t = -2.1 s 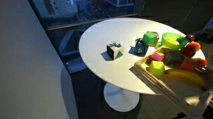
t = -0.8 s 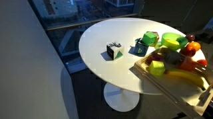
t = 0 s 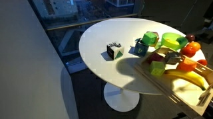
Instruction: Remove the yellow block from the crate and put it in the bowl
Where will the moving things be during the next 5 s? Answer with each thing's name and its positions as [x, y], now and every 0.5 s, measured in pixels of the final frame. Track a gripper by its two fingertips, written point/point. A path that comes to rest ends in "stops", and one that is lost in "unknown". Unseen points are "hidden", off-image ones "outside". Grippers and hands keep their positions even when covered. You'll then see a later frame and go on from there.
gripper: outside/[207, 26] [205, 29]/[189, 37] [194, 33]/[179, 40] [194, 33]/[179, 39] [194, 33]/[179, 40] [189, 35]/[176, 41] [185, 44]/[175, 50] [183, 52]/[174, 59] [179, 56]/[170, 64] [173, 57]/[161, 63] [174, 59]/[160, 64]

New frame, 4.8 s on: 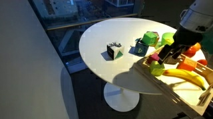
yellow block: [157, 68] [157, 68] [157, 68] [157, 68] [157, 68] [158, 68] [158, 68] [159, 66] [165, 54] [171, 44] [176, 36]
gripper: [173, 59]/[160, 63] [175, 61]/[160, 64] [173, 62]/[158, 66] [169, 62]/[154, 66] [166, 63]/[152, 67] [164, 65]/[152, 68] [161, 65]/[153, 67] [163, 61]/[155, 64] [169, 49]/[160, 52] [175, 40]/[166, 42] [180, 33]/[171, 33]

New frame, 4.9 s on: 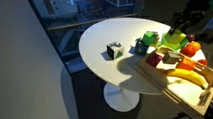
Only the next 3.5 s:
yellow block: [175, 37] [180, 30] [181, 29] [180, 33] [176, 41] stops
gripper: [179, 34]/[170, 35] [185, 27]/[176, 27] [187, 27]/[178, 27] [185, 31]/[176, 31] [188, 31]/[173, 31] [192, 28]/[178, 29] [206, 23]/[192, 24] outside/[212, 23]

